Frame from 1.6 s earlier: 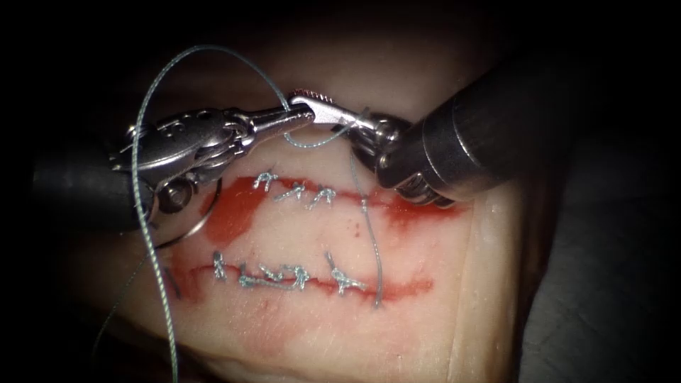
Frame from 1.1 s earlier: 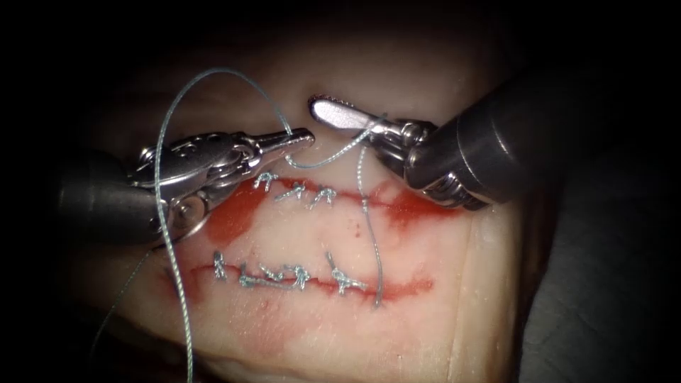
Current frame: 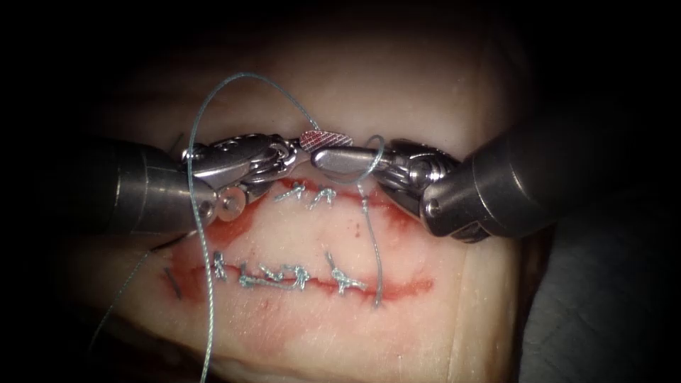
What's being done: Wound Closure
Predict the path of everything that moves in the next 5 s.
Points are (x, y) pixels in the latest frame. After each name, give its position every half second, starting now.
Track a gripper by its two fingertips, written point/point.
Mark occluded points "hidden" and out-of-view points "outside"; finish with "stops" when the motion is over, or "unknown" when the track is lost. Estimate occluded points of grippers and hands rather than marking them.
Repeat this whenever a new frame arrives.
teal suture thread: (226, 183) (230, 186) (234, 189) (234, 191) (235, 191) (236, 191) (236, 192) (236, 194) (221, 199) (212, 209) (215, 219)
left gripper: (329, 143)/(330, 150) (343, 147)/(344, 155) (356, 152)/(358, 160) (356, 151)/(357, 158) (356, 150)/(358, 157) (357, 149)/(358, 157) (356, 148)/(357, 155) (354, 148)/(355, 155) (337, 166)/(337, 173) (329, 192)/(329, 199) (319, 246)/(317, 254)
right gripper: (314, 160)/(301, 139) (321, 204)/(308, 184) (329, 248)/(315, 228) (360, 258)/(341, 240) (395, 261)/(355, 240) (413, 260)/(355, 238) (403, 264)/(353, 247) (390, 271)/(362, 265) (381, 230)/(373, 227) (378, 192)/(372, 189) (358, 174)/(355, 169)

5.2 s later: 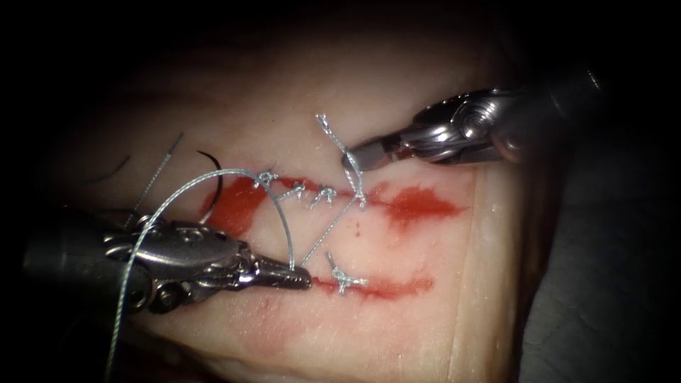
teal suture thread: (218, 223) (223, 266) (233, 277) (243, 288) (254, 293) (237, 254) (211, 181) (230, 141) (244, 164) (243, 186) (244, 205)
left gripper: (310, 277)/(308, 285) (284, 333)/(281, 342) (270, 354)/(266, 359) (256, 375)/(252, 376) (252, 382)/(248, 382) (259, 317)/(256, 322) (310, 178)/(309, 189) (399, 77)/(400, 89) (360, 99)/(361, 108) (342, 144)/(343, 151) (348, 174)/(349, 181)
right gripper: (346, 166)/(344, 159) (358, 182)/(356, 174) (363, 173)/(363, 166) (368, 163)/(369, 157) (382, 156)/(383, 150) (395, 152)/(413, 141) (378, 151)/(404, 120) (314, 181)/(337, 135) (301, 200)/(307, 150) (322, 139)/(339, 114) (327, 140)/(357, 128)

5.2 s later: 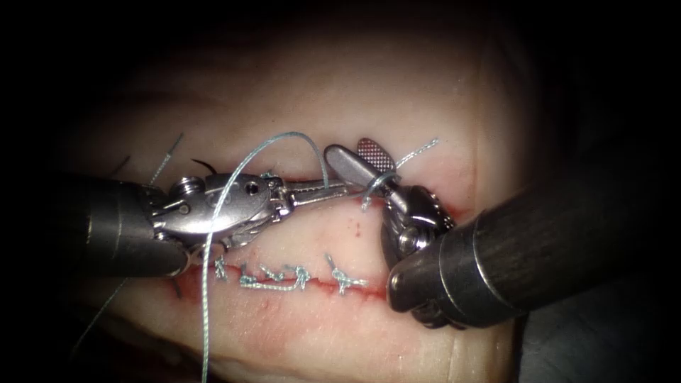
teal suture thread: (245, 213) (264, 213) stops
left gripper: (351, 184)/(352, 191) (369, 172)/(370, 181) (365, 170)/(366, 179) (366, 166)/(368, 175) (358, 172)/(361, 183) stops
right gripper: (327, 149)/(362, 140) (358, 147)/(406, 156) (362, 150)/(414, 162) (370, 158)/(426, 169) (372, 144)/(423, 160) (376, 134)/(425, 152) (380, 124)/(427, 144) (383, 122)/(421, 139) (386, 132)/(404, 139) (386, 140)/(392, 140) (382, 146)/(388, 144)

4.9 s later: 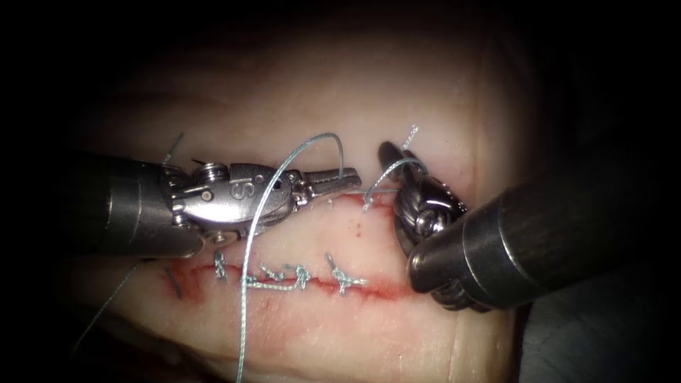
teal suture thread: (262, 211) (262, 211) (259, 200) (256, 189) (259, 182) (289, 188) (321, 198) (340, 202) (351, 200) (356, 189) (333, 178)
left gripper: (356, 171)/(360, 182) (356, 171)/(360, 182) (347, 142)/(351, 152) (338, 113)/(342, 121) (337, 78)/(341, 86) (369, 31)/(372, 39) (401, 22)/(404, 29) (409, 10)/(413, 17) (403, 6)/(406, 12) (387, 14)/(389, 20) (378, 33)/(380, 41)
right gripper: (382, 145)/(388, 144) (381, 150)/(387, 148) (379, 158)/(385, 155) (376, 167)/(382, 162) (365, 188)/(370, 183) (329, 249)/(333, 242) (343, 247)/(346, 240) (365, 234)/(368, 228) (345, 264)/(348, 258) (349, 284)/(361, 265) (388, 256)/(408, 221)

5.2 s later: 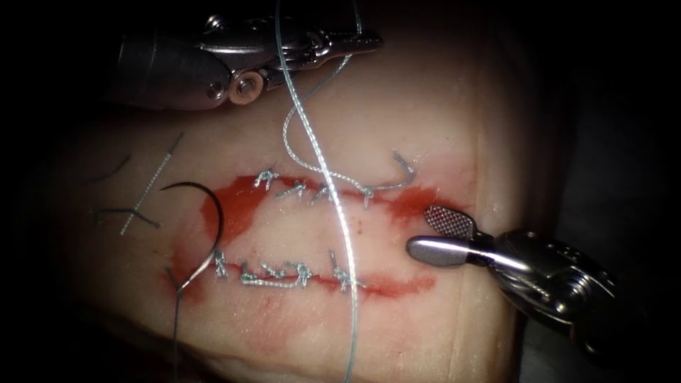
teal suture thread: (325, 176) (325, 176) (322, 176) (315, 178) (309, 181) stops
left gripper: (379, 36)/(381, 44) (375, 39)/(377, 47) (371, 33)/(373, 40) (372, 15)/(375, 18) (373, 0)/(376, 0) (374, 0)/(377, 0) (377, 0)/(381, 0) (380, 0)/(383, 0) stops
right gripper: (408, 247)/(426, 211) (390, 220)/(411, 186) (402, 200)/(424, 166) (384, 143)/(404, 112) (367, 108)/(382, 78) (347, 154)/(350, 118) (323, 171)/(326, 134) (302, 187)/(305, 149) (298, 199)/(299, 159) (299, 209)/(298, 170) (298, 208)/(296, 182)

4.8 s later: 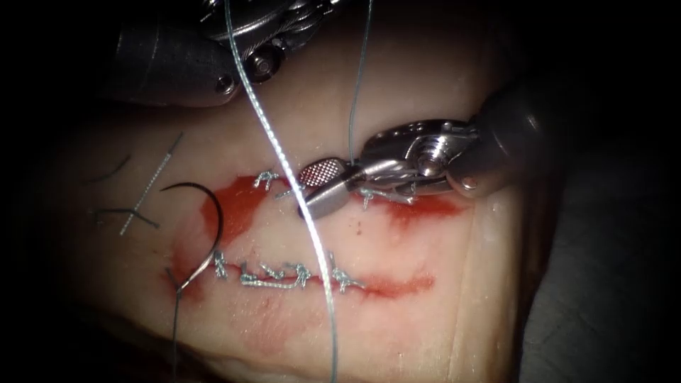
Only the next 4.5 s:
teal suture thread: (306, 181) (306, 181) (306, 181) (306, 181) (306, 181) (306, 181) (306, 181) (306, 181) (300, 179) (282, 176)
left gripper: (384, 0)/(387, 0) (384, 0)/(387, 0) (386, 0)/(389, 0) (387, 0)/(390, 0) (387, 0)/(390, 0) (387, 0)/(390, 0) (388, 0)/(391, 0) (387, 0)/(391, 0) (381, 0)/(384, 0) (351, 0)/(354, 0)
right gripper: (300, 215)/(299, 178) (295, 198)/(293, 188) (292, 195)/(289, 186) (302, 218)/(296, 182) (287, 193)/(285, 185) (295, 209)/(291, 180) (288, 202)/(285, 188) (283, 198)/(281, 190) (282, 195)/(280, 187) (305, 197)/(295, 168)

